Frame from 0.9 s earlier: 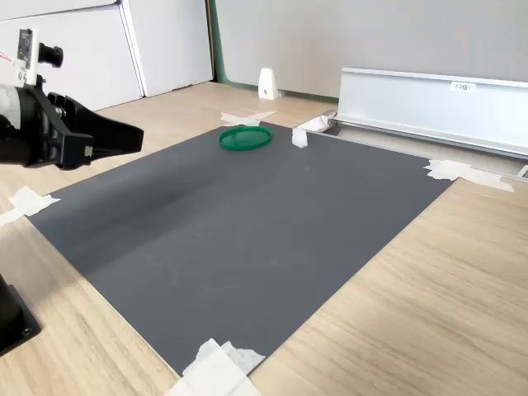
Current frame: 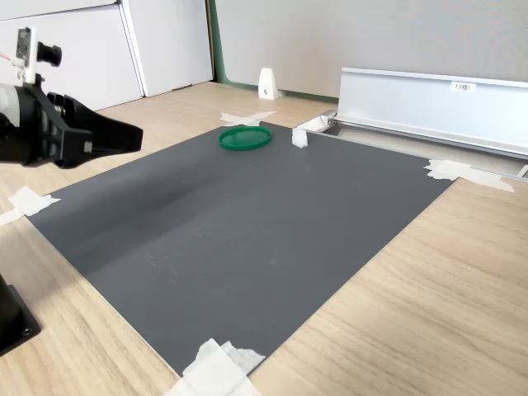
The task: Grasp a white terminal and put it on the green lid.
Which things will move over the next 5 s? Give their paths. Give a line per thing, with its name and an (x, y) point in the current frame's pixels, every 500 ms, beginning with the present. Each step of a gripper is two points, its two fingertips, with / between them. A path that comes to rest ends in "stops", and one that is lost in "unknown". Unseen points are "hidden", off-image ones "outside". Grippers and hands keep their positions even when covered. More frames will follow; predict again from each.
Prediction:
black robot gripper: (141, 140)/(139, 138) (144, 54)/(147, 51) (149, 2)/(158, 1) (178, 18)/(212, 14) (227, 18)/(280, 13) (259, 59)/(312, 57) (269, 95)/(317, 93) (274, 128)/(319, 124) (278, 142)/(319, 138) (285, 144)/(311, 142) (285, 140)/(297, 139)

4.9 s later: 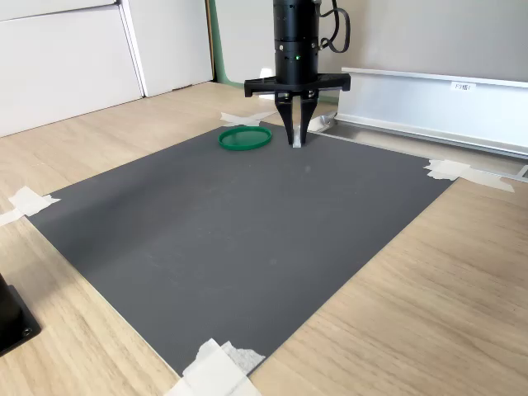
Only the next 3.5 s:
white terminal block: (297, 138) (266, 113) (243, 105) (243, 125) (243, 133) stops
black robot gripper: (291, 144)/(303, 144) (261, 120)/(273, 119) (238, 112)/(249, 110) (232, 127)/(255, 123) (219, 123)/(251, 117) (187, 85)/(207, 81) (156, 47)/(163, 44) (130, 17)/(128, 15)

